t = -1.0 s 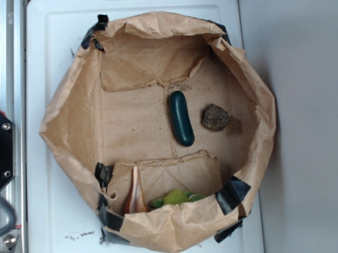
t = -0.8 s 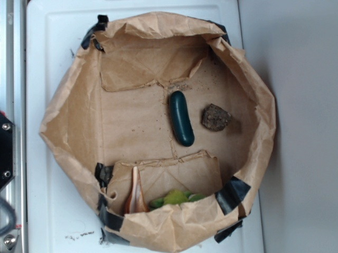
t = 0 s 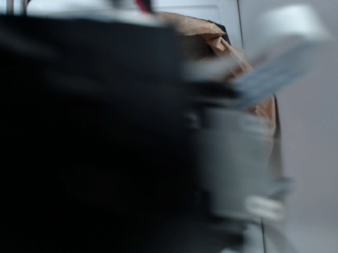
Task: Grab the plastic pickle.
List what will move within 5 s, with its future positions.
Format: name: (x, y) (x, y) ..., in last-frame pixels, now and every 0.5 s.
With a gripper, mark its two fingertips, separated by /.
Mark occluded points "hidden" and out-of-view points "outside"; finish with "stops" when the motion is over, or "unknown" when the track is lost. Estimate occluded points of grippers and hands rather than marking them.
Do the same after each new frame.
black robot gripper: (148, 116)/(201, 184) (205, 107)/(258, 174) (140, 124)/(177, 171) (113, 143)/(145, 184) (112, 147)/(145, 186) (148, 127)/(182, 167) (160, 111)/(197, 153) (162, 98)/(200, 144) (148, 113)/(185, 159) (164, 122)/(195, 162) (182, 108)/(215, 145)

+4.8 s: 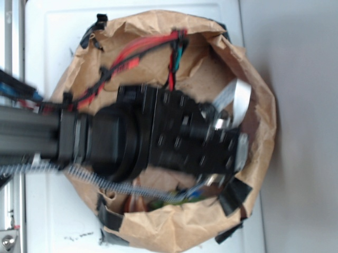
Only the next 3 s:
dark green plastic pickle: hidden (181, 118) (188, 118) (191, 117) (177, 113) (160, 108) (149, 105)
black robot gripper: (183, 112)/(215, 151) (181, 103)/(216, 137) (182, 111)/(208, 131) (182, 115)/(201, 127) (166, 109)/(186, 124) (147, 101)/(167, 121) (136, 97)/(156, 120)

